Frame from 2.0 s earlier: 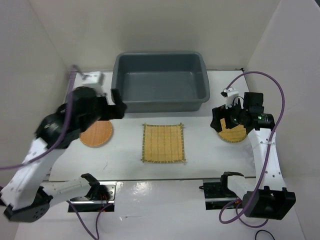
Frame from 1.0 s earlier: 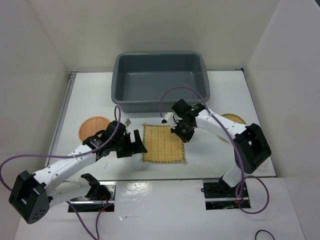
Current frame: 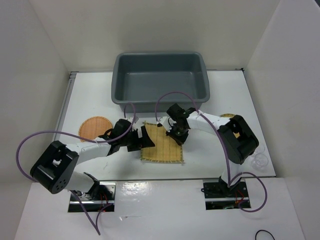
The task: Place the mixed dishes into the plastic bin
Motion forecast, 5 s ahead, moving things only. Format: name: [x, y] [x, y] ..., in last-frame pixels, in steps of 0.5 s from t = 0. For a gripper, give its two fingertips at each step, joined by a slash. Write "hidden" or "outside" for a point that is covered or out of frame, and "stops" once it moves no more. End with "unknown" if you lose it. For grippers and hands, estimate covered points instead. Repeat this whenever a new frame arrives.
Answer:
square woven bamboo tray: [162, 143] [162, 142] [157, 136] [157, 135] [163, 98] [169, 70] [175, 72] [178, 76] [180, 83] [178, 86] [178, 86]
robot's left gripper: [142, 148]/[154, 145] [147, 147]/[149, 146] [143, 141]/[144, 141] [145, 130]/[145, 130] [150, 87]/[150, 87] [157, 70]/[157, 70] [163, 71]/[163, 71] [168, 77]/[168, 77] [163, 87]/[171, 79] [152, 93]/[163, 84] [117, 89]/[135, 81]
robot's right gripper: [178, 145]/[178, 145] [180, 144]/[180, 144] [187, 131]/[187, 131] [206, 117]/[206, 117] [211, 118]/[211, 118] [213, 118]/[213, 118] [213, 118]/[213, 118] [213, 118]/[213, 118] [213, 118]/[213, 118] [212, 118]/[214, 117] [209, 119]/[215, 116]

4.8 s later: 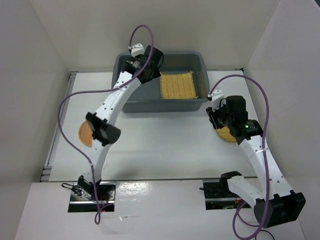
round orange woven plate: [95, 131] [95, 131] [95, 131] [95, 131] [95, 131] [95, 128] [96, 125] [95, 122] [88, 90] [144, 65] [166, 69]
robot's left gripper: [135, 82]/[151, 75] [76, 109]/[87, 94] [98, 153]/[99, 136] [104, 152]/[101, 136] [101, 147]/[97, 136] [100, 142]/[96, 129] [100, 135]/[100, 135] [94, 129]/[94, 129] [88, 102]/[88, 102] [138, 69]/[138, 69] [159, 78]/[159, 78]

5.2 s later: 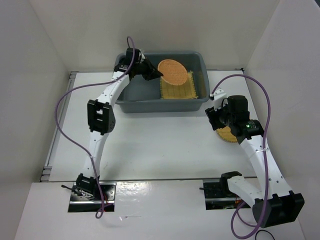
round orange woven plate: [173, 72] [177, 80] [178, 87] stops
round yellow bamboo plate: [231, 129] [231, 129] [231, 129] [231, 129] [231, 129] [231, 129] [231, 129] [231, 129] [230, 128] [224, 130] [221, 133]
robot's left gripper: [162, 76]/[162, 76] [167, 84]/[167, 84] [165, 91]/[171, 84] [166, 47]/[176, 40] [197, 111]/[210, 111] [184, 124]/[198, 126] [152, 140]/[165, 140] [154, 144]/[166, 144] [154, 145]/[165, 145] [153, 144]/[164, 143] [153, 144]/[164, 142]
robot's right gripper: [210, 120]/[219, 115] [210, 120]/[219, 115] [210, 120]/[219, 115] [212, 119]/[218, 116] [221, 119]/[221, 119] [222, 126]/[222, 126] [226, 131]/[226, 131] [228, 135]/[228, 135] [226, 134]/[226, 134] [216, 133]/[216, 133] [216, 134]/[216, 134]

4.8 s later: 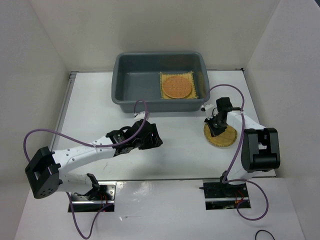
round yellow bamboo plate: [221, 133] [221, 133] [217, 133] [214, 135] [213, 136] [209, 137] [209, 137] [208, 137] [202, 139] [195, 142] [194, 142]
robot's left gripper: [152, 144]/[162, 142] [154, 144]/[164, 142] [154, 145]/[164, 143] [167, 151]/[173, 149] [176, 142]/[184, 139] [177, 142]/[185, 140] [168, 137]/[176, 133] [169, 137]/[176, 134] [169, 137]/[176, 135] [172, 138]/[178, 135] [175, 139]/[181, 138]
robot's right gripper: [212, 136]/[212, 136] [221, 132]/[221, 132] [218, 135]/[218, 135] [209, 139]/[209, 139] [216, 135]/[216, 135] [202, 136]/[202, 136] [215, 128]/[215, 128] [227, 135]/[227, 135] [220, 136]/[220, 136] [210, 137]/[210, 137] [210, 137]/[210, 137]

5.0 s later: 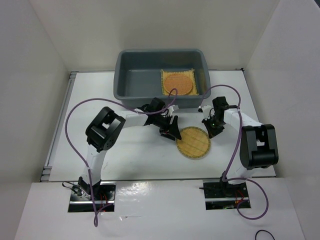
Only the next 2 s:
robot's left gripper: [175, 139]/[181, 139] [175, 141]/[182, 141] [173, 149]/[181, 147] [174, 147]/[182, 145] [181, 149]/[183, 148]

